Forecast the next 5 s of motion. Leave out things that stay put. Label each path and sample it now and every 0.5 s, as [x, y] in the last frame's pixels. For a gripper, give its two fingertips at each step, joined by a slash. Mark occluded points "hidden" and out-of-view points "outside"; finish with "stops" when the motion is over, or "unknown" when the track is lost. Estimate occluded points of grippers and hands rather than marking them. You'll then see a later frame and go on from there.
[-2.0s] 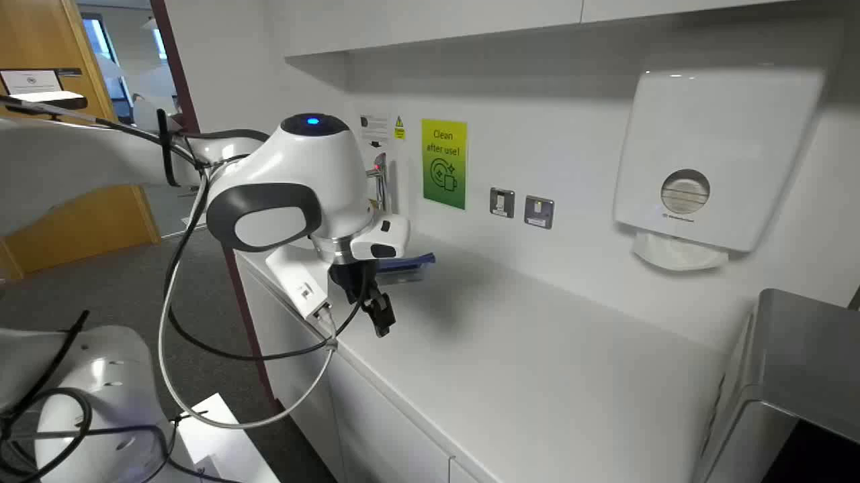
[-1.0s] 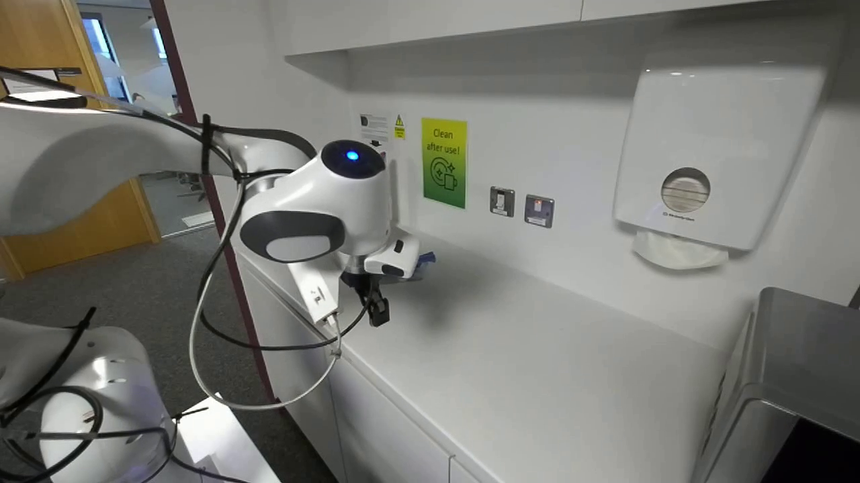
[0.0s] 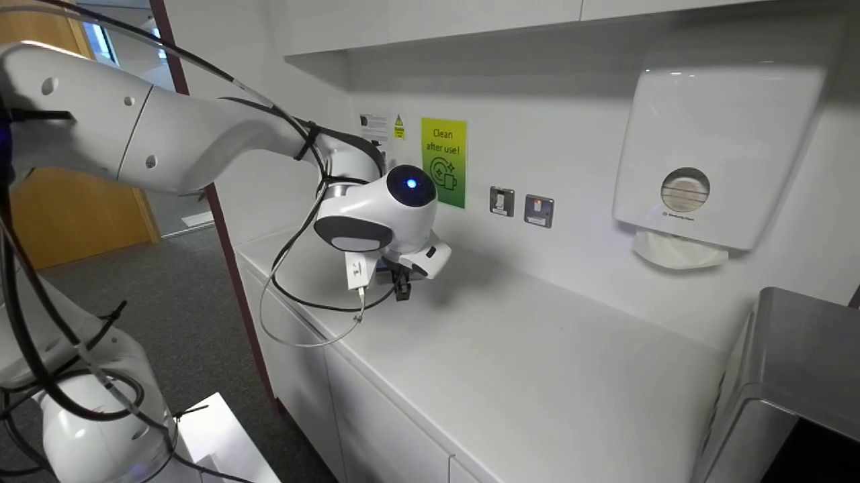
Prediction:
gripper: [400, 295]/[394, 260] [394, 291]/[390, 256] [401, 285]/[399, 252] [411, 279]/[410, 247] [423, 278]/[421, 247] [428, 275]/[426, 245] [425, 272]/[424, 243] [426, 270]/[425, 241] [429, 269]/[429, 240] [427, 271]/[428, 245] [429, 261]/[429, 251]

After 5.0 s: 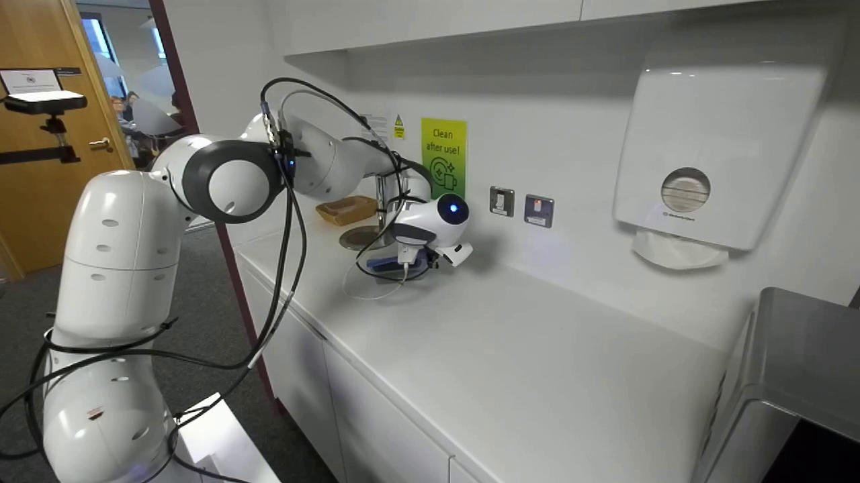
blue cloth: [400, 263] [403, 257] [412, 243] [434, 243] [462, 261] [502, 300] [543, 328] [543, 336] [516, 337] stops
gripper: [429, 261]/[429, 251] [432, 252]/[431, 251] [441, 227]/[440, 226] [463, 215]/[462, 214] [486, 227]/[485, 226] [522, 260]/[521, 259] [558, 289]/[557, 289] [544, 273]/[539, 274] [490, 284]/[469, 279] [456, 297]/[434, 278] [452, 296]/[440, 270]

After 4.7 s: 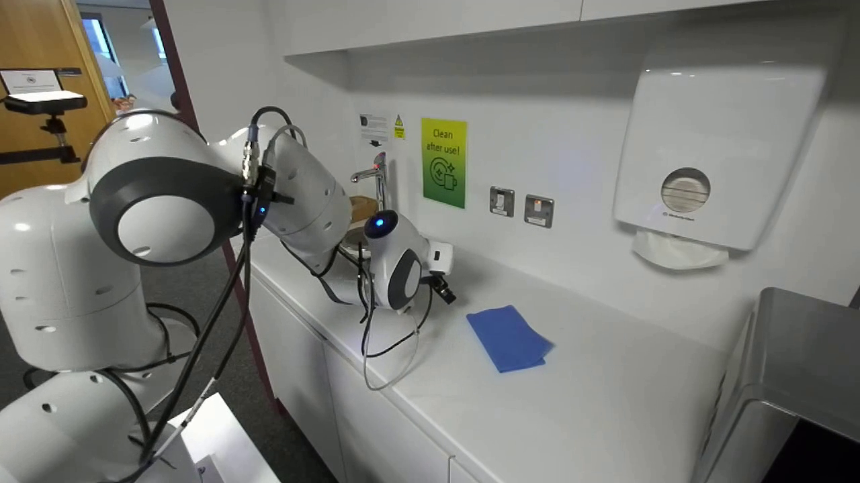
gripper: [452, 297]/[434, 274] [455, 290]/[449, 261] [465, 274]/[472, 242] [472, 273]/[481, 241] [470, 276]/[483, 245] [479, 296]/[504, 269] [483, 321]/[514, 302] [502, 331]/[534, 316] [513, 332]/[544, 318] [503, 323]/[532, 309] [502, 331]/[517, 325]

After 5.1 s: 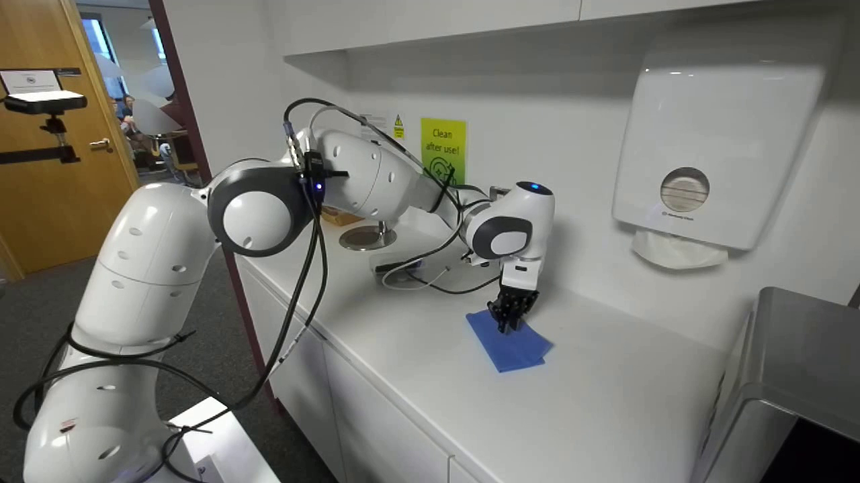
blue cloth: [509, 338] [509, 338] [507, 336] [496, 328] [485, 318] [474, 310] [464, 305] [450, 305] [435, 313] [433, 326] [446, 343]
gripper: [503, 333]/[514, 329] [509, 339]/[509, 339] [508, 338]/[508, 338] [496, 327]/[496, 327] [485, 318]/[486, 318] [474, 309]/[474, 309] [464, 302]/[464, 302] [452, 304]/[452, 303] [435, 314]/[435, 314] [429, 322]/[429, 322] [445, 341]/[445, 341]

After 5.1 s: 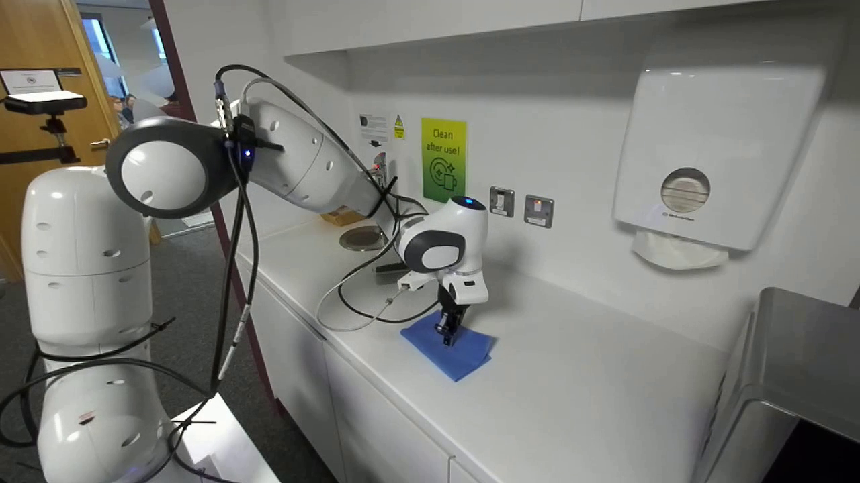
blue cloth: [447, 345] [476, 367] [488, 373] [488, 373] [488, 373] [488, 373] [488, 374] [491, 375] [507, 378] [536, 380] [554, 370]
gripper: [449, 344]/[449, 344] [480, 369]/[481, 369] [523, 370]/[523, 370] [542, 348]/[542, 348] [507, 329]/[507, 328] [479, 346]/[479, 346] [475, 359]/[475, 359] [478, 370]/[478, 370] [493, 372]/[493, 372] [522, 372]/[522, 372] [544, 362]/[544, 362]

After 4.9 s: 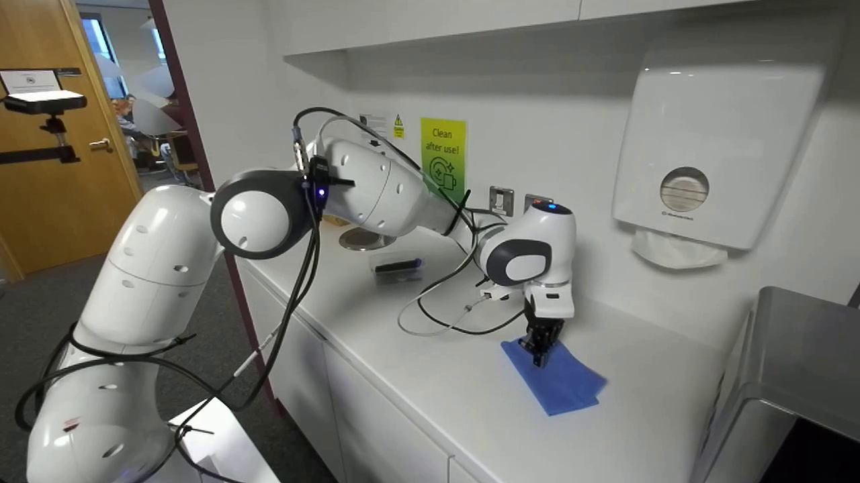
blue cloth: [554, 374] [556, 358] [556, 357] [556, 357] [556, 357] [556, 357] [562, 362] [568, 362] [570, 354] stops
gripper: [540, 366]/[540, 366] [545, 348]/[545, 348] [530, 327]/[531, 327] [536, 321]/[536, 321] [551, 315]/[552, 315] [536, 344]/[536, 344] [539, 362]/[540, 362] [544, 363]/[545, 363] [547, 351]/[547, 351] [536, 334]/[536, 334] [539, 333]/[540, 333]

